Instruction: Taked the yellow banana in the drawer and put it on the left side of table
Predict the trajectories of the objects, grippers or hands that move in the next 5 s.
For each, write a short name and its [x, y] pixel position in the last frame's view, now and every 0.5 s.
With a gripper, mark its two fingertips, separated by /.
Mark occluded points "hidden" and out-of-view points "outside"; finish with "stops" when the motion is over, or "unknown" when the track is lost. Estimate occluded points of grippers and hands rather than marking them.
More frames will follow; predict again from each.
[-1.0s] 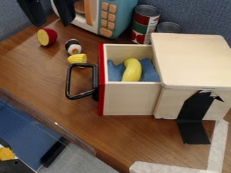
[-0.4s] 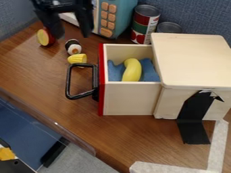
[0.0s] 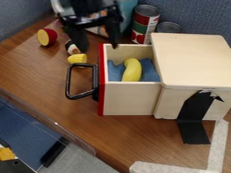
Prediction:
yellow banana: [132, 72] [132, 72] [132, 72] [132, 72] [133, 72] [135, 72] [137, 72] [139, 72] [133, 57] [111, 42] [71, 36]
black robot gripper: [83, 52]/[115, 48] [100, 60]/[130, 49] [109, 66]/[137, 53] [115, 73]/[142, 58] [121, 78]/[146, 61] [126, 79]/[149, 64] [129, 78]/[150, 64] [131, 77]/[147, 67] [125, 63]/[141, 53] [103, 49]/[120, 37] [63, 43]/[79, 30]

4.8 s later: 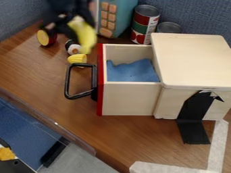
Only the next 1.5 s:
yellow banana: [85, 35] [50, 39] [34, 50] [29, 61]
black robot gripper: [77, 41]/[93, 28] [43, 46]/[58, 33] [27, 56]/[41, 44] [20, 64]/[36, 51]

